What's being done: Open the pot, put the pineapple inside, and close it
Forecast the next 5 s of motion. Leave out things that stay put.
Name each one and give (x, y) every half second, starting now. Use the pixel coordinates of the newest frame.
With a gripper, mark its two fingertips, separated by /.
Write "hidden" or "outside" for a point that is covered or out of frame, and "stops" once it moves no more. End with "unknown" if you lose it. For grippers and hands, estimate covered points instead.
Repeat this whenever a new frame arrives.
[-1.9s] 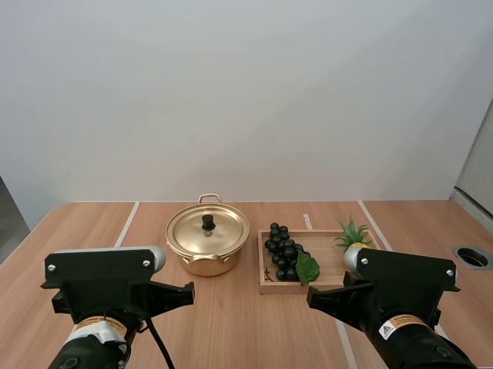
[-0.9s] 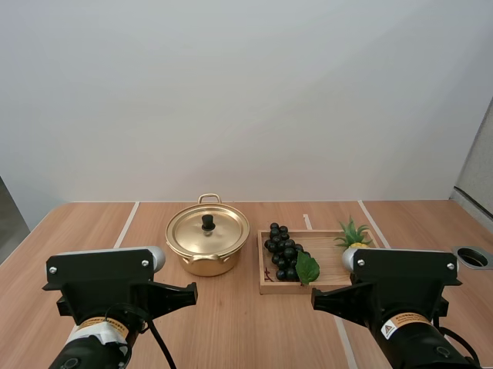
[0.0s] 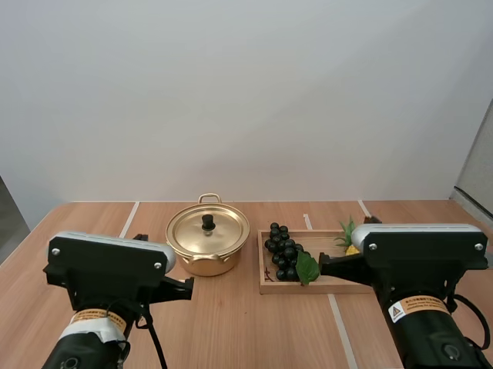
robot's left gripper: (143, 244)/(143, 244) (96, 101)/(96, 101) outside outside (113, 38)/(113, 38) (167, 119)/(167, 119) (178, 174)/(178, 174) (192, 203)/(200, 207) (193, 208)/(215, 218) (203, 214)/(223, 223) (202, 215)/(222, 224)
robot's right gripper: (372, 225)/(372, 225) (434, 121)/(456, 121) outside (423, 16)/(424, 16) (398, 129)/(398, 129) (395, 169)/(395, 169) (386, 186)/(386, 186) stops

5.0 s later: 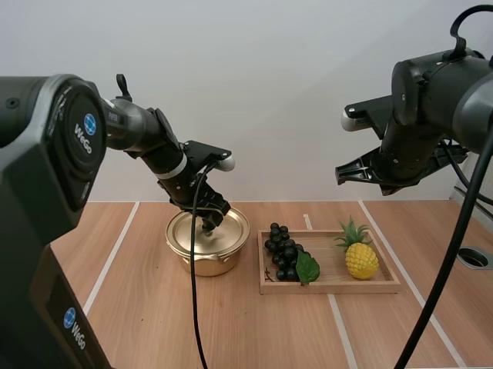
gold pot lid with black knob: (208, 229) (208, 229) (209, 229) (206, 204) (195, 66) (181, 4) (176, 0) stops
robot's left gripper: (202, 215)/(222, 224) (202, 221)/(222, 230) (208, 224)/(217, 229) (205, 196)/(215, 201) (192, 73)/(206, 81) outside outside outside outside outside outside
robot's right gripper: (386, 188)/(386, 188) (384, 189)/(384, 189) (383, 189)/(383, 189) (382, 181)/(383, 181) (379, 170)/(380, 169) (373, 201)/(373, 201) (352, 227)/(382, 220) (341, 231)/(378, 227) (345, 238)/(383, 241) (344, 253)/(381, 255) (344, 262)/(380, 262)

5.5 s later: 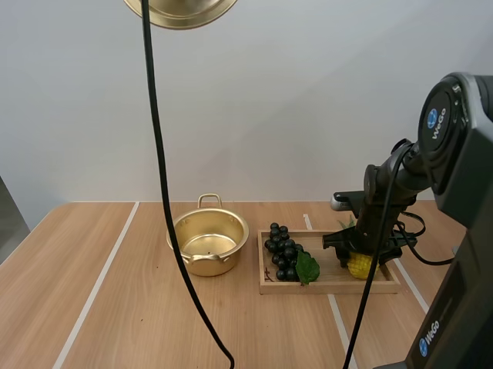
yellow toy pineapple: (360, 253) (361, 253) (361, 226) (360, 181) (359, 135) (312, 150) (264, 165) (225, 182) (221, 209) (217, 223) (214, 233)
robot's right gripper: (343, 264)/(378, 263) (346, 262)/(376, 262) (346, 263)/(376, 261) (347, 245)/(377, 243) (339, 148)/(371, 147) (271, 126)/(300, 120) (226, 167)/(254, 160) (210, 200)/(235, 190) (210, 227)/(233, 217) (195, 245)/(217, 232) (199, 256)/(220, 242)

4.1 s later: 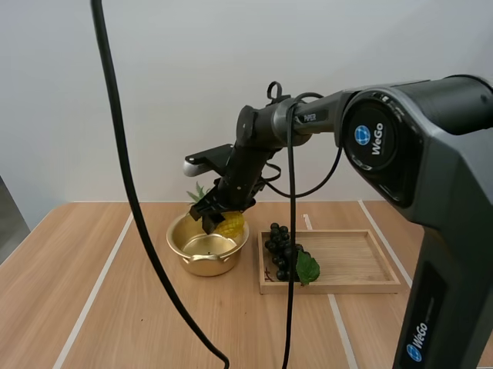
yellow toy pineapple: (220, 214) (216, 225) (213, 235) (213, 238) (212, 240) stops
robot's right gripper: (204, 231)/(228, 220) (196, 248)/(218, 235) (199, 256)/(220, 243) (200, 256)/(221, 242) (201, 261)/(221, 247) (204, 259)/(227, 243) (204, 258)/(227, 241) (201, 222)/(226, 204) (209, 179)/(236, 159) (297, 106)/(335, 89) (353, 51)/(405, 34)

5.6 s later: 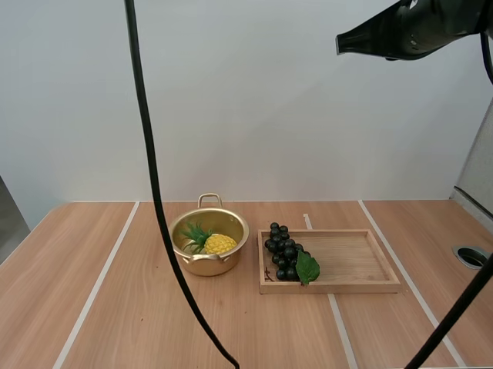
gold pot lid with black knob: hidden (191, 48) (200, 151) (200, 179) (201, 207) (203, 225) (205, 225) (207, 228) stops
robot's left gripper: outside (184, 37)/(200, 43) (196, 143)/(209, 147) (196, 189)/(207, 192) (197, 210)/(208, 214) (201, 217)/(212, 220) (203, 218)/(213, 221) (205, 224)/(215, 226) (206, 224)/(216, 227) (197, 220)/(223, 229) (192, 169)/(221, 182)
robot's right gripper: (389, 43)/(389, 43) (372, 82)/(373, 82) (358, 118)/(359, 118) (349, 146)/(349, 146) stops

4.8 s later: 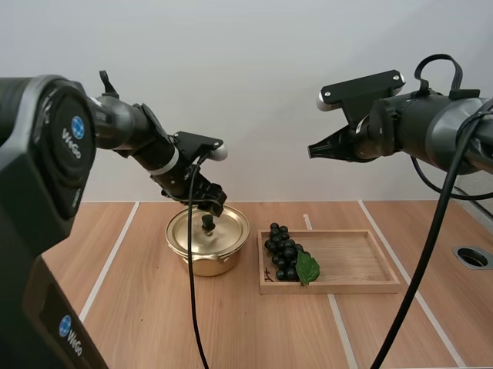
robot's left gripper: (195, 202)/(222, 213) (182, 105)/(216, 123) (151, 14)/(199, 40) (148, 1)/(148, 1) (130, 33)/(130, 33) (111, 72)/(112, 72) (104, 114)/(104, 114) (114, 134)/(114, 134) (146, 209)/(146, 209) (157, 240)/(157, 240) (161, 259)/(161, 259)
robot's right gripper: (349, 146)/(349, 146) (348, 156)/(348, 156) (351, 145)/(351, 145) (364, 114)/(364, 114) (373, 114)/(373, 114) (399, 65)/(399, 65) (409, 35)/(409, 35) (412, 87)/(412, 87) (383, 158)/(384, 158) (368, 212)/(368, 212) (361, 253)/(361, 253)

